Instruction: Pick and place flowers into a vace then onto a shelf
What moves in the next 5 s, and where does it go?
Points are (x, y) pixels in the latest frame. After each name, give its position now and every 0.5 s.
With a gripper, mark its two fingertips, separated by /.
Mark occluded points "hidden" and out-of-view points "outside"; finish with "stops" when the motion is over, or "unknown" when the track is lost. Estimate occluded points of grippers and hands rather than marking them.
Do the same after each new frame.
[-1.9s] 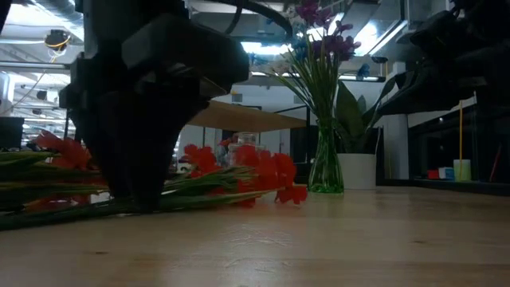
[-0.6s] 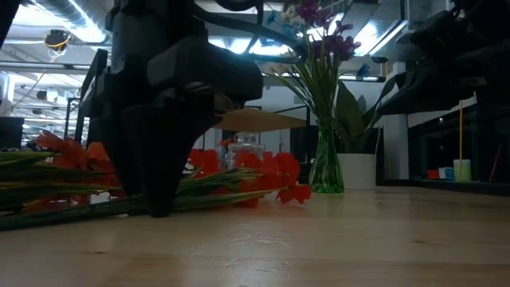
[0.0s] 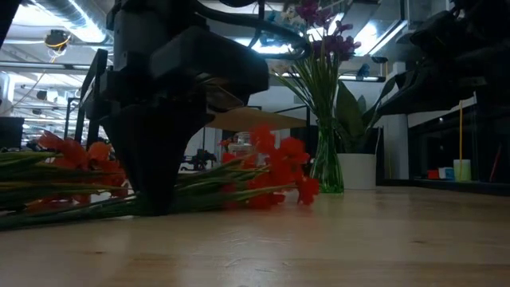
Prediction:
red artificial flower bunch: (182, 188) (267, 118) (335, 70) (370, 43) (394, 20) (279, 12) (263, 9) (261, 14) (260, 24) (261, 32) (263, 42)
orange-red artificial flower bunch: (49, 175) (65, 175) stops
robot's left gripper: (159, 222)/(161, 223) (259, 126)/(260, 126) (318, 86)/(319, 85) (355, 62)/(356, 61) (391, 30)/(392, 29) outside outside (264, 19)/(264, 19) (262, 29)/(262, 29) (263, 38)/(263, 37) (263, 52)/(264, 52)
robot's right gripper: (377, 112)/(377, 112) (377, 114)/(377, 113) (378, 119)/(377, 119) (378, 121)/(377, 121) (381, 135)/(380, 135) (377, 125)/(376, 125) stops

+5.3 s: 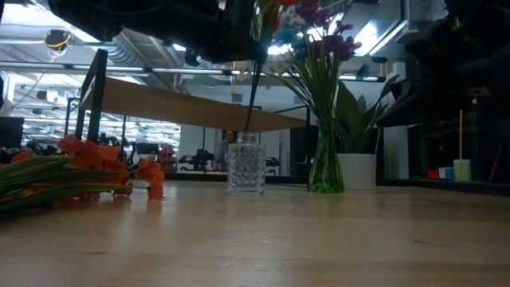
red artificial flower bunch: (262, 43) (253, 43) (245, 51) (233, 52) (224, 56) (219, 57) stops
robot's left gripper: (262, 52)/(263, 52) (251, 55)/(256, 54) (244, 64)/(253, 63) (233, 64)/(245, 63) (222, 79)/(232, 81) (208, 66)/(217, 68) (185, 50)/(191, 48) outside outside outside outside

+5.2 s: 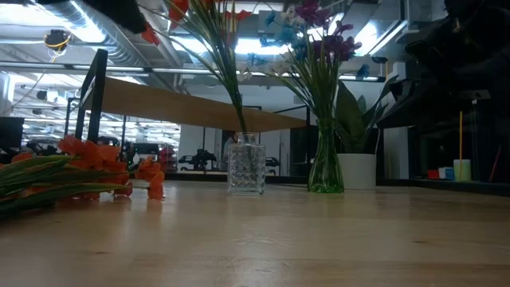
orange-red artificial flower bunch: (65, 175) (65, 175) (65, 175) (65, 175) (65, 175) (65, 175) (63, 175) (58, 175) (75, 180) (110, 187) (146, 155)
robot's left gripper: (142, 30)/outside outside/(17, 48) outside outside outside outside outside outside outside outside (7, 230)/(8, 231)

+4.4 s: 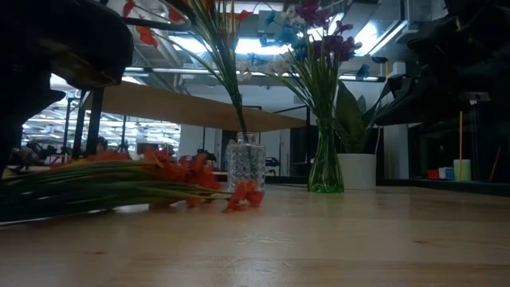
orange-red artificial flower bunch: (108, 187) (126, 182) (218, 57) (194, 22) (155, 8) hidden (157, 24) (201, 34) (237, 38) (253, 26) (258, 25)
robot's left gripper: outside outside (132, 82)/(133, 80) (175, 55)/(176, 54) outside outside outside (224, 44)/(224, 43) (243, 62)/(243, 62) (257, 45)/(258, 45) (262, 40)/(262, 40)
robot's right gripper: (375, 122)/(374, 122) (374, 122)/(374, 122) (375, 122)/(374, 122) (374, 122)/(374, 122) (369, 111)/(369, 111) stops

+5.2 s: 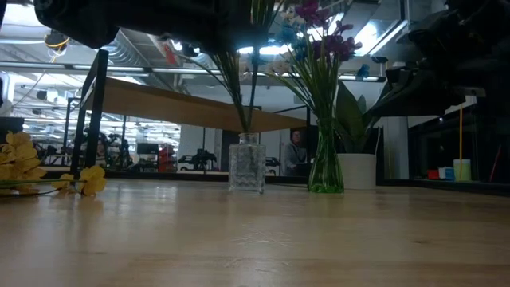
red artificial flower bunch: (225, 62) (226, 62) (227, 62) (227, 63) (224, 65) (221, 66) (220, 68) (220, 69) (218, 69) (214, 70) (210, 71)
orange-red artificial flower bunch: (259, 26) (260, 26) (261, 27) (262, 31) (263, 39) (264, 48) (264, 53) (266, 56) (268, 59) (272, 63) (275, 65)
robot's left gripper: (263, 39)/(264, 38) (263, 38)/(263, 37) (264, 38)/(265, 38) (266, 42)/(267, 42) (266, 49)/(267, 49) (263, 64)/(263, 64) (261, 76)/(262, 76) (262, 84)/(263, 84) (257, 86)/(263, 87) (247, 100)/(257, 102) (239, 91)/(249, 95)

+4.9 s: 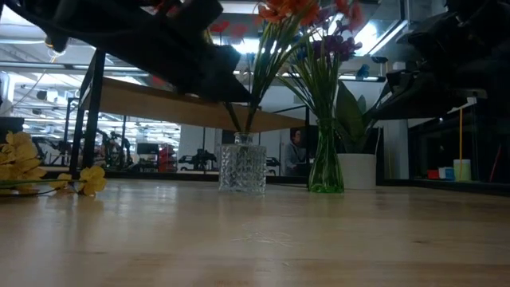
robot's left gripper: (239, 93)/(249, 96) (251, 67)/(260, 67) (267, 5)/(269, 3) (152, 55)/(152, 54) outside outside outside outside outside outside outside

